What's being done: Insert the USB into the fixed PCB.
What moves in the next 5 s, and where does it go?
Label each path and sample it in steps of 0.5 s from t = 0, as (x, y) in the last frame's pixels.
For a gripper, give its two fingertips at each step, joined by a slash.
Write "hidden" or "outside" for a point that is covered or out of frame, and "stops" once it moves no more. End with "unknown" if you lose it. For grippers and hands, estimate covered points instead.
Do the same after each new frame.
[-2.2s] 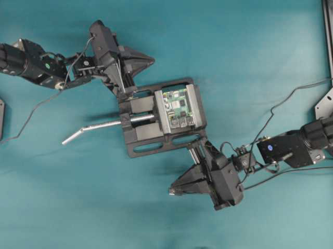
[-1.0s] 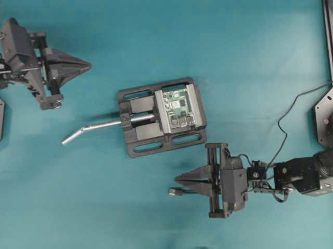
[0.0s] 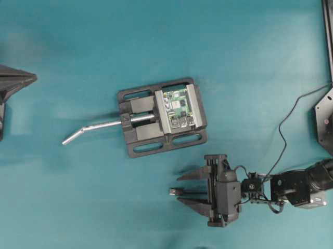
black USB cable plug: (176, 192) (176, 192) (176, 193) (176, 194) (176, 190) (177, 174) (181, 159) (186, 153) (192, 151) (194, 149) (194, 147)
robot's right gripper: (177, 202)/(178, 177) (179, 203)/(180, 178) (180, 199)/(180, 186) (182, 198)/(182, 188) (180, 195)/(181, 185) (177, 180)/(180, 171) (181, 165)/(187, 157) (187, 156)/(196, 151) (190, 157)/(198, 154) (191, 155)/(201, 152) (193, 154)/(202, 151)

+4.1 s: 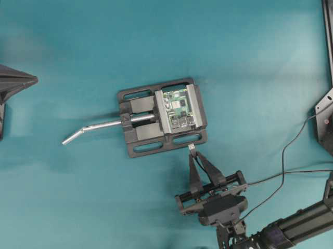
black USB cable plug: (193, 151) (194, 149) (194, 146) (195, 144) (195, 139) (195, 135) (194, 131) stops
robot's right gripper: (190, 156)/(199, 153) (192, 155)/(201, 152) (192, 153)/(202, 150) (192, 149)/(201, 147) (191, 144)/(201, 142) (190, 140)/(200, 138) (191, 136)/(200, 134) (191, 135)/(201, 134) (190, 134)/(199, 133) stops

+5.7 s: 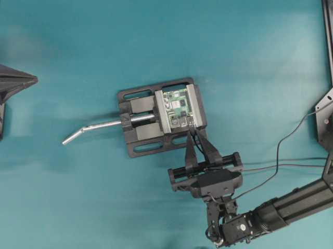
robot's right gripper: (186, 133)/(196, 131) (188, 131)/(197, 129) (188, 131)/(197, 129) (187, 130)/(197, 128) (187, 128)/(196, 126) (184, 126)/(194, 124) (184, 124)/(193, 122) (184, 124)/(193, 122) (185, 124)/(194, 122) (186, 126)/(195, 124) (184, 127)/(199, 124)

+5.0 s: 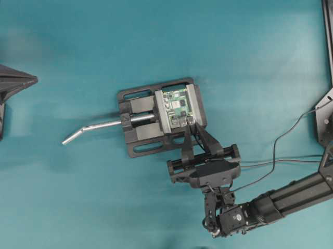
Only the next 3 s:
robot's right gripper: (184, 127)/(199, 124) (185, 132)/(200, 129) (188, 135)/(207, 130) (192, 131)/(218, 121) (207, 132)/(227, 113) (241, 122)/(253, 101) (270, 112)/(274, 89)

